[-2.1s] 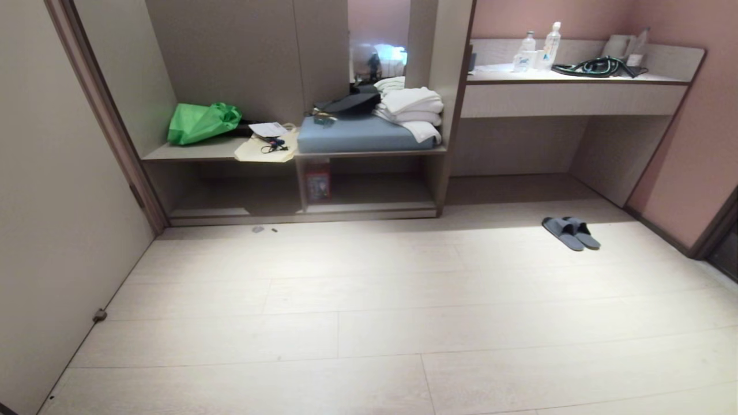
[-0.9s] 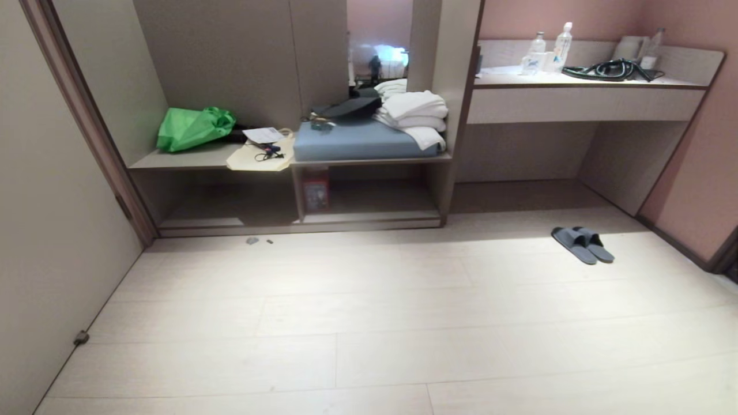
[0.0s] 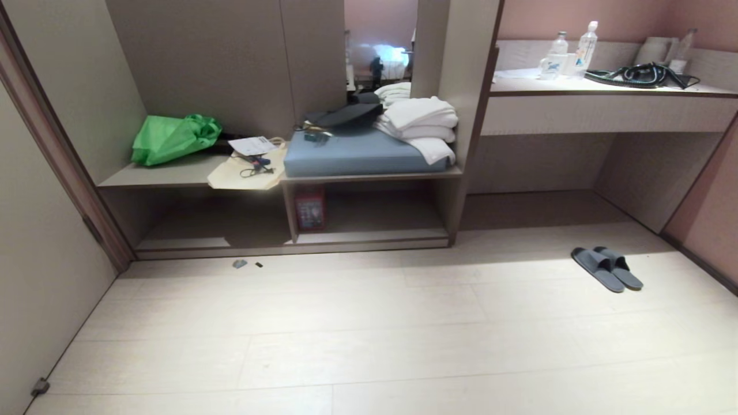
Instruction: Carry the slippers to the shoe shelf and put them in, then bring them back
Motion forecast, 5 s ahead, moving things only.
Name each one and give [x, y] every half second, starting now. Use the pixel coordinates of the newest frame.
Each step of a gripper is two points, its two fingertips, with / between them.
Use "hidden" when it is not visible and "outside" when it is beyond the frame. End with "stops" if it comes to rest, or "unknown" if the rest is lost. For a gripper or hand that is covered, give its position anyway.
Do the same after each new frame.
gray slipper: [597, 270] [612, 285] [629, 303] [646, 322] [666, 344] [680, 360] [675, 361] [658, 362] [635, 366] [611, 371] [586, 374]
gray slipper: [618, 269] [633, 284] [650, 301] [669, 320] [690, 342] [705, 357] [700, 357] [683, 359] [661, 363] [638, 367] [614, 372]

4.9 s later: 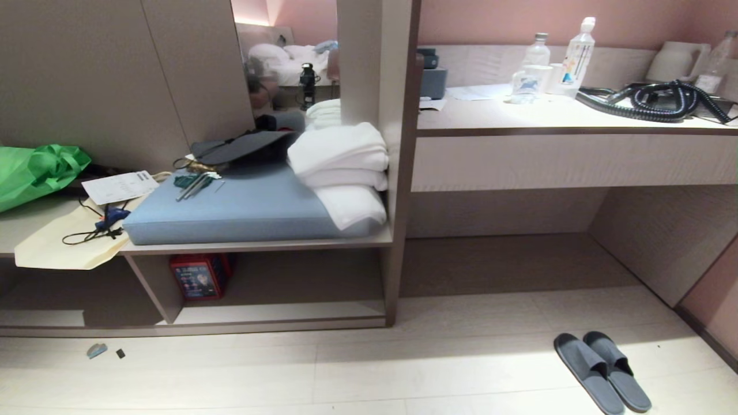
gray slipper: [589, 373] [563, 376] [538, 379] [512, 380] [486, 381] [476, 377] [476, 371] [477, 357] [480, 342] [483, 326] [486, 310]
gray slipper: [617, 371] [593, 375] [568, 376] [543, 378] [518, 380] [509, 377] [509, 371] [510, 357] [513, 341] [517, 325] [521, 309]

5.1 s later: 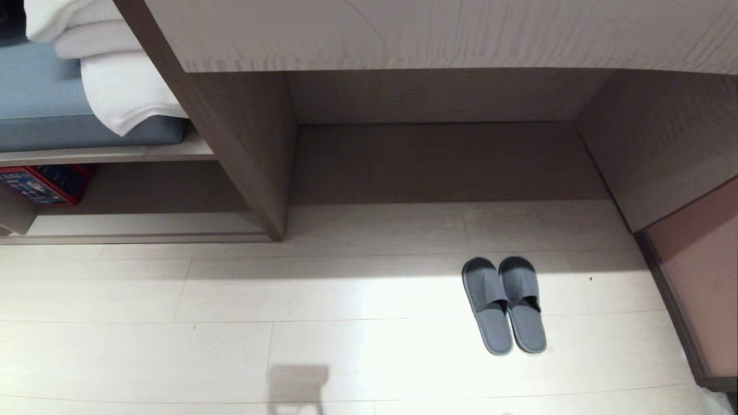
gray slipper: [487, 305] [493, 290] [499, 275] [509, 261] [522, 246] [537, 231] [556, 216] [575, 205] stops
gray slipper: [522, 304] [529, 288] [539, 275] [551, 260] [568, 245] [586, 230] [609, 215] [630, 204] stops
robot's right gripper: outside outside outside outside outside outside outside outside outside outside [631, 263]/[645, 261]

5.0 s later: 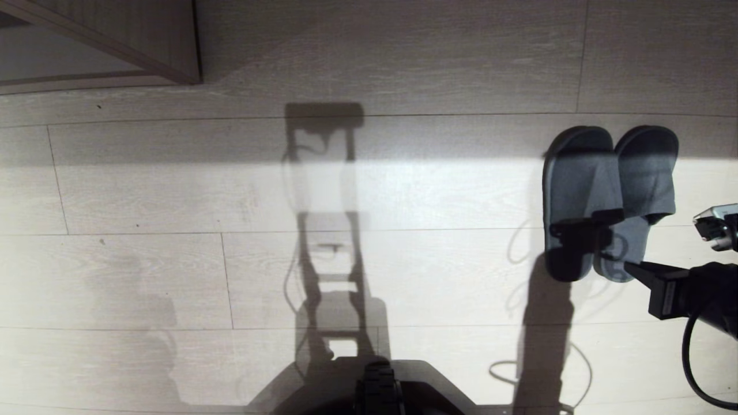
gray slipper: [580, 202] [580, 202] [580, 202] [580, 202] [579, 200] [580, 195] [582, 192] [598, 186] [640, 219] [695, 282] [737, 353]
gray slipper: [635, 202] [635, 202] [635, 202] [635, 202] [636, 200] [637, 196] [637, 194] [648, 189] [685, 220] hidden hidden
robot's right gripper: [631, 263]/[645, 261] [604, 242]/[646, 235] [599, 227]/[654, 221] [594, 223]/[653, 219] [592, 208]/[650, 206] [591, 195]/[637, 195] [610, 190]/[611, 190] [620, 185]/[622, 185] [656, 201]/[658, 201] outside outside

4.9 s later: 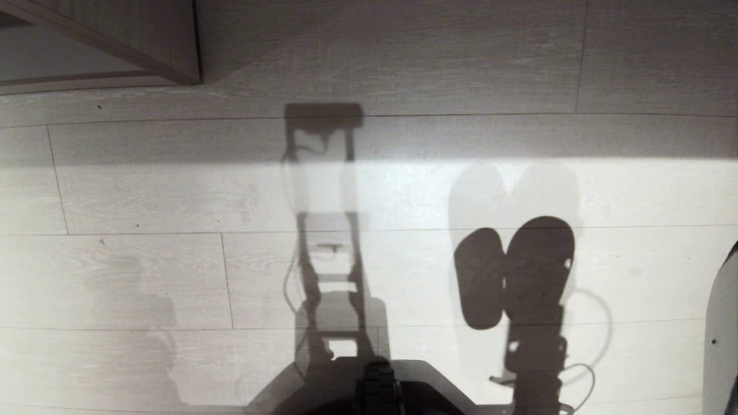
gray slipper: [737, 334] [737, 405] [737, 412] stops

